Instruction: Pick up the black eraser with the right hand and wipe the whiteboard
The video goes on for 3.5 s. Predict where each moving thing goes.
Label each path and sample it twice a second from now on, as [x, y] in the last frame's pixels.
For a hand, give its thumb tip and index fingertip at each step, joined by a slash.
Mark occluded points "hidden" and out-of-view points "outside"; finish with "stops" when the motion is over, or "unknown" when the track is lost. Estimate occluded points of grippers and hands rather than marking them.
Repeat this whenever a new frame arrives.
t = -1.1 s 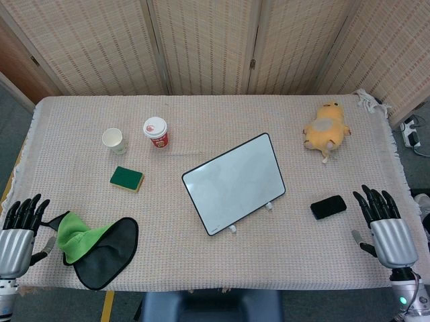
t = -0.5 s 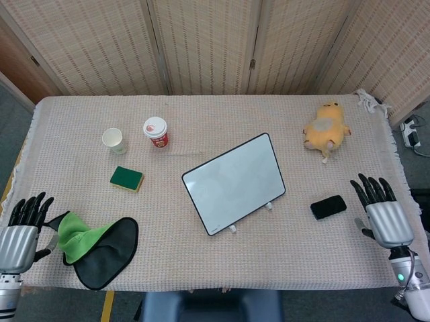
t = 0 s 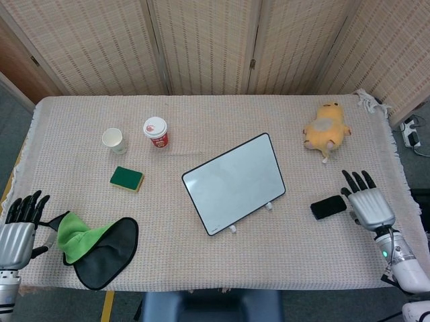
black eraser: [329, 207] [329, 207] [328, 207] [327, 206] [316, 200] [277, 187] [249, 175] [242, 173]
right robot hand: [351, 213]/[342, 191] [344, 215]/[332, 187] [337, 216]/[325, 191] [333, 215]/[323, 194] [323, 209]/[313, 188] [285, 196]/[276, 174] [257, 184]/[247, 164] [254, 186]/[242, 159]

